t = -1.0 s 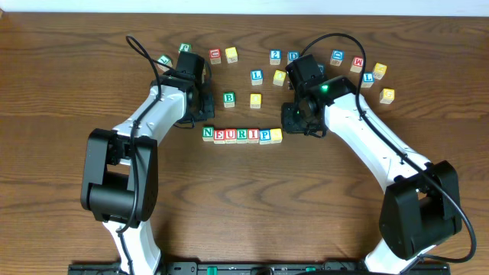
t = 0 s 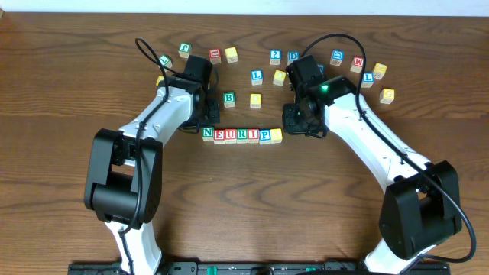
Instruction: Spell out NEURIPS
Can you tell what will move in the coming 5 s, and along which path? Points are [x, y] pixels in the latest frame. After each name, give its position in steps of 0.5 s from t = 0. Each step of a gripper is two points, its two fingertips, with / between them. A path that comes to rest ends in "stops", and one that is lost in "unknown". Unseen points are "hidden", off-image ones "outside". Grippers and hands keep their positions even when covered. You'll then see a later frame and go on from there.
robot's left gripper: [205, 122]/[206, 121] [208, 124]/[209, 124] [210, 125]/[211, 124] [209, 126]/[210, 126] [191, 106]/[192, 106] [100, 90]/[141, 74] stops
robot's right gripper: [292, 127]/[299, 127] [293, 127]/[299, 127] [293, 128]/[300, 128] [293, 128]/[300, 128] [300, 112]/[311, 112] [336, 84]/[368, 89] [359, 85]/[405, 95] [358, 93]/[406, 98] [381, 129]/[430, 133] [356, 155]/[398, 155] [353, 157]/[394, 156]

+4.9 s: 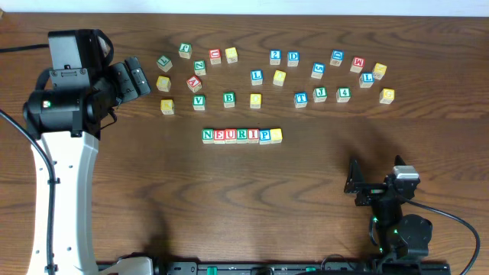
robot's left gripper: [97, 91]/[138, 74] [97, 91]/[138, 74] [96, 93]/[138, 76] [99, 121]/[140, 108] [118, 165]/[157, 158] stops

